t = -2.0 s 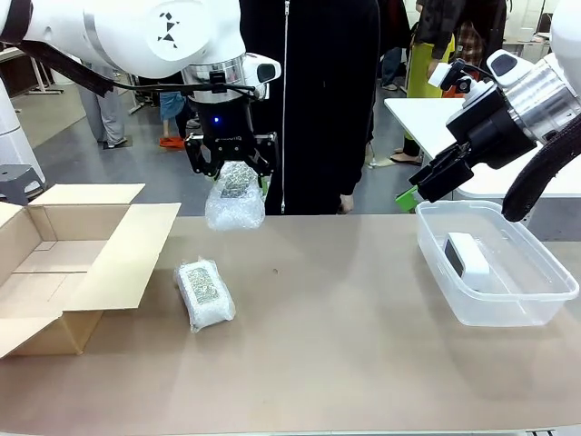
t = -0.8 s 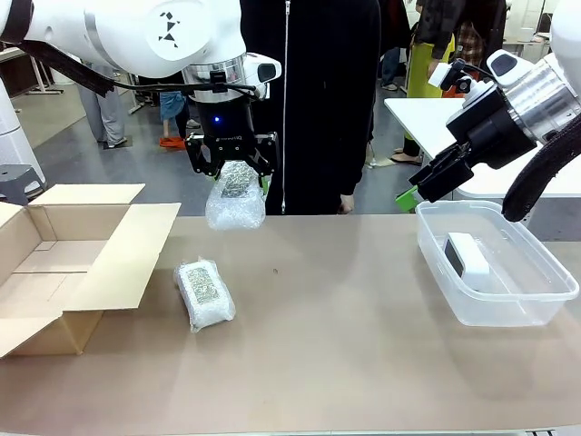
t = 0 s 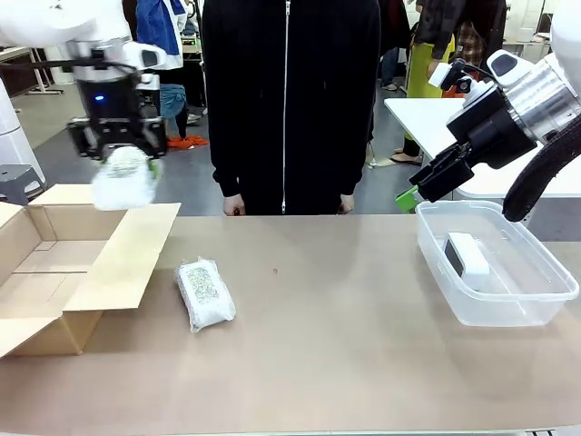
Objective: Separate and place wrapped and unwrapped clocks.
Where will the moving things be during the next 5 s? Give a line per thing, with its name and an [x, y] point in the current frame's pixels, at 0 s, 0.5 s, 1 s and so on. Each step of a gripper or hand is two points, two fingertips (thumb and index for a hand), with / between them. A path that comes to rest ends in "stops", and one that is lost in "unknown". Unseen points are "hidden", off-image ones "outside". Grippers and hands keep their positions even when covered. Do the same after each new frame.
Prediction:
bubble-wrapped clock with label: [124, 179] [83, 196] [80, 207] [82, 213] [74, 233] [81, 242] [82, 253] [82, 259] stops
robot's left gripper: [162, 175]/[121, 176] [103, 195]/[65, 195] [111, 213]/[75, 213] [106, 210]/[71, 210] [94, 231]/[62, 230] [107, 241]/[77, 240] [108, 240]/[71, 239] [93, 227]/[55, 226] [59, 195]/[15, 196] [42, 195]/outside [43, 195]/outside

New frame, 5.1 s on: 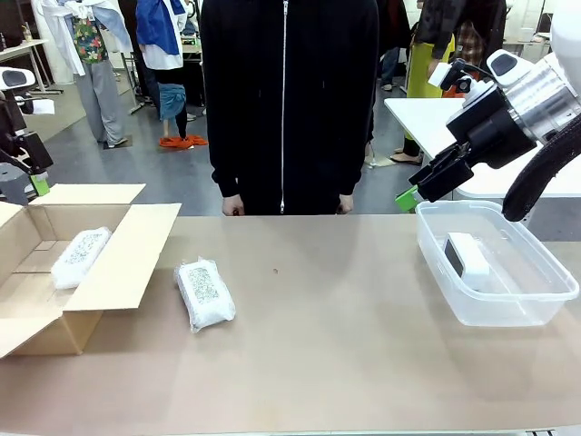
hand on the left: [241, 216]/[234, 220] [241, 216]/[234, 220] [242, 216]/[235, 220] [242, 216]/[235, 220] [242, 216]/[235, 220] [242, 216]/[235, 220] [242, 216]/[235, 220] [241, 216]/[234, 220] [239, 216]/[231, 219] [229, 215]/[221, 219] [221, 215]/[213, 219]
hand on the right: [338, 212]/[343, 213] [338, 212]/[343, 213] [338, 212]/[344, 213] [339, 212]/[344, 213] [339, 212]/[344, 213] [339, 212]/[344, 213] [339, 212]/[344, 213] [335, 134]/[342, 141] [284, 135]/[290, 156] [235, 171]/[238, 203] [234, 176]/[238, 206]
robot's left gripper: [43, 195]/outside [43, 195]/outside [43, 195]/outside [43, 195]/outside [75, 175]/[50, 174] [29, 210]/[44, 201] [88, 206]/[85, 193] [101, 207]/[93, 196] [95, 200]/[88, 187] stops

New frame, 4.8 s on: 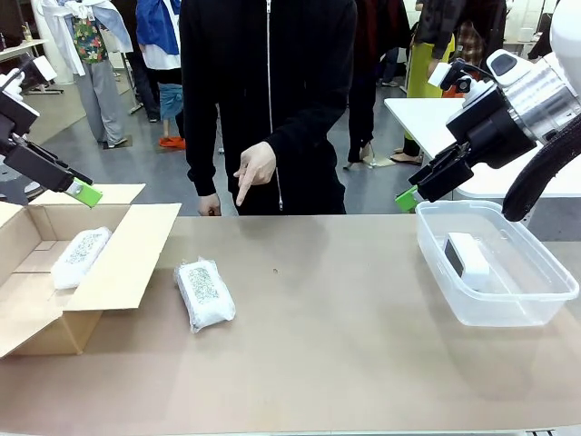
hand on the left: [218, 215]/[210, 219] [225, 215]/[217, 219] [241, 214]/[234, 218] stops
hand on the right: [234, 175]/[238, 205] [234, 177]/[239, 208] [241, 179]/[243, 212] [247, 178]/[249, 211] stops
robot's left gripper: [96, 201]/[89, 188] [96, 201]/[89, 188] [96, 201]/[89, 188] [144, 214]/[118, 203] [179, 257]/[136, 253] [217, 268]/[174, 271] [214, 270]/[170, 272] [229, 273]/[184, 282] [237, 269]/[194, 288] [225, 269]/[182, 288] [228, 277]/[186, 295]

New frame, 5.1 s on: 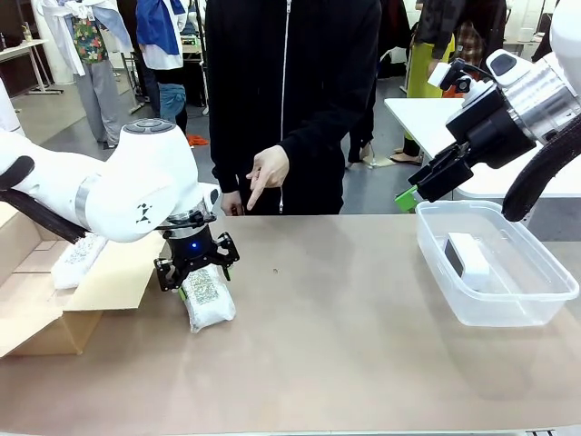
bubble-wrapped clock with label: [204, 294] [204, 294] [206, 295] [208, 291] [207, 282] [193, 258] [180, 233] [180, 231] [180, 231] [180, 231] [89, 213]
hand on the right: [247, 177]/[249, 210] [247, 177]/[249, 211] [245, 177]/[247, 210] [248, 149]/[244, 175] [258, 134]/[251, 152] [298, 172]/[297, 182] [339, 210]/[343, 212] stops
robot's left gripper: [227, 278]/[186, 296] [227, 284]/[185, 300] [227, 286]/[186, 302] [222, 288]/[192, 300] [226, 273]/[193, 287] [218, 221]/[177, 237] [203, 220]/[159, 232] [203, 215]/[158, 227] [203, 215]/[158, 227] [203, 215]/[158, 228] [138, 197]/[93, 207]

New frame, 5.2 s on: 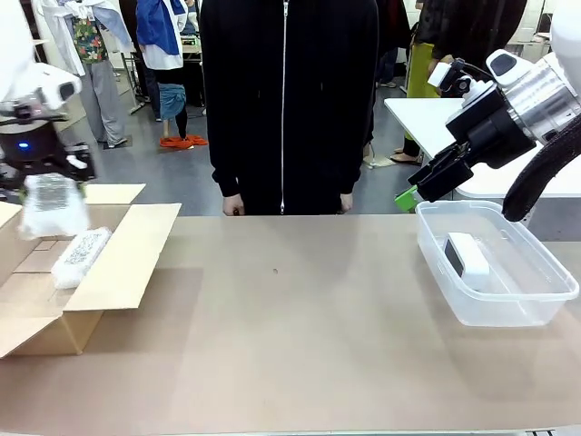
bubble-wrapped clock with label: [53, 205] [32, 213] [29, 215] [30, 225] [30, 235] [34, 238] [38, 240] [37, 244] [27, 250] stops
robot's left gripper: [89, 194]/[43, 201] [56, 206]/[13, 206] [57, 209]/[15, 208] [55, 212]/[13, 212] [53, 232]/[15, 229] [56, 237]/[20, 233] [64, 241]/[28, 236] [62, 241]/[20, 235] [32, 241]/outside [10, 221]/outside [2, 216]/outside

